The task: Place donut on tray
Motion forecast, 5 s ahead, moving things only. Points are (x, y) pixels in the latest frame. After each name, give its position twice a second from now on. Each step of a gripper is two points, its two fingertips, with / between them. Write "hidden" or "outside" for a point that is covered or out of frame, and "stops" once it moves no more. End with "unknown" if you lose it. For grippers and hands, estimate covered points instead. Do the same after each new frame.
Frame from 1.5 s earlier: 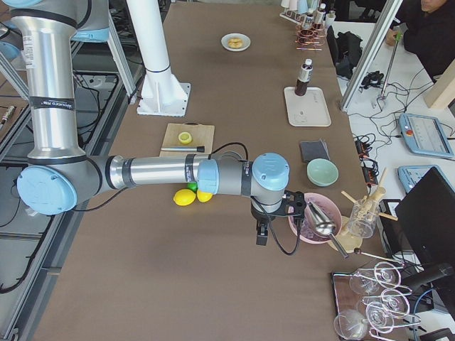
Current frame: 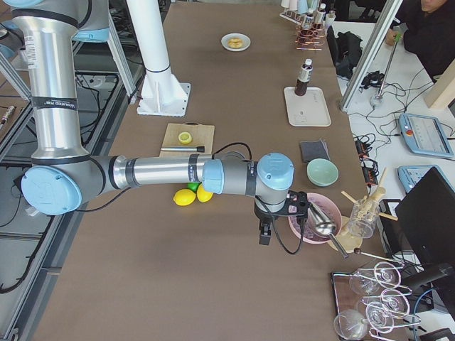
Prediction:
robot's left gripper: outside outside outside outside (254, 4)/(254, 9) (246, 19)/(245, 23) (242, 26)/(241, 30) (240, 30)/(240, 34) (239, 34)/(239, 37) stops

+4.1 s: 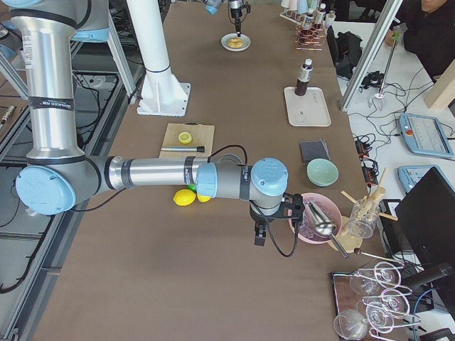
white plate: (236, 42) (237, 43) (237, 38) (243, 34) (249, 30) (250, 33) (247, 45) (244, 57) (244, 64) (247, 67) (251, 69)
yellow donut: (235, 43) (237, 43) (237, 38) (242, 34) (248, 30) (250, 34) (248, 46) (246, 58) hidden hidden (252, 70)
robot's left gripper: (239, 34)/(239, 37) (239, 36)/(239, 36) (238, 33)/(238, 33) (243, 22)/(243, 22) (249, 19)/(249, 19) (251, 25)/(251, 25) (249, 34)/(249, 34) (244, 49)/(244, 49) (244, 56)/(244, 56) stops
robot's right gripper: (262, 213)/(259, 239) (263, 213)/(261, 239) (265, 212)/(263, 238) (272, 202)/(271, 228) (277, 166)/(279, 190) (274, 122)/(276, 142) (271, 97)/(271, 114) (264, 87)/(266, 105) (258, 77)/(260, 94) (252, 71)/(253, 88) (249, 75)/(249, 87)

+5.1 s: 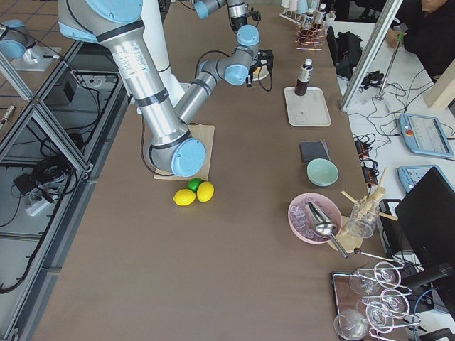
white plate: (252, 70) (252, 70) (253, 71) (254, 71) (254, 72) (255, 73) (258, 81) (261, 89) (279, 102) (292, 102) (305, 103)
yellow donut: (252, 70) (252, 71) (253, 72) (254, 72) (254, 72) (255, 74) (258, 81) (261, 89) (279, 102) (292, 103) (305, 104)
robot's left gripper: (245, 57)/(245, 57) (245, 57)/(245, 57) (246, 58)/(246, 58) (246, 59)/(246, 59) (246, 59)/(247, 59) (247, 55)/(250, 59) (247, 53)/(251, 57) (250, 50)/(254, 54) (256, 40)/(259, 43) (258, 29)/(260, 34) (263, 19)/(263, 26)
robot's right gripper: (249, 76)/(249, 86) (251, 76)/(251, 87) (251, 79)/(252, 84) (252, 81)/(252, 83) (252, 82)/(252, 82) (254, 83)/(254, 83) (256, 89)/(256, 89) (259, 99)/(259, 100) (278, 112)/(278, 113) (295, 113)/(295, 114) (307, 111)/(307, 111)

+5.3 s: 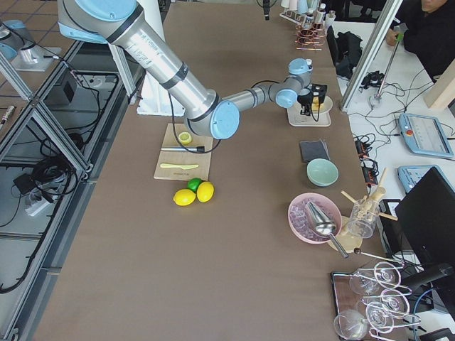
robot's left gripper: (268, 12)/(267, 20) (272, 10)/(271, 18) (271, 8)/(270, 15) (269, 6)/(268, 12) outside/(267, 6) outside outside outside stops
robot's right gripper: (309, 115)/(308, 115) (305, 113)/(305, 114) (306, 114)/(306, 115) (311, 113)/(309, 120) (303, 110)/(301, 123) (284, 133)/(287, 145) (262, 176)/(268, 192) (240, 200)/(244, 222) (232, 219)/(235, 244) (231, 224)/(233, 251) (230, 225)/(230, 252)

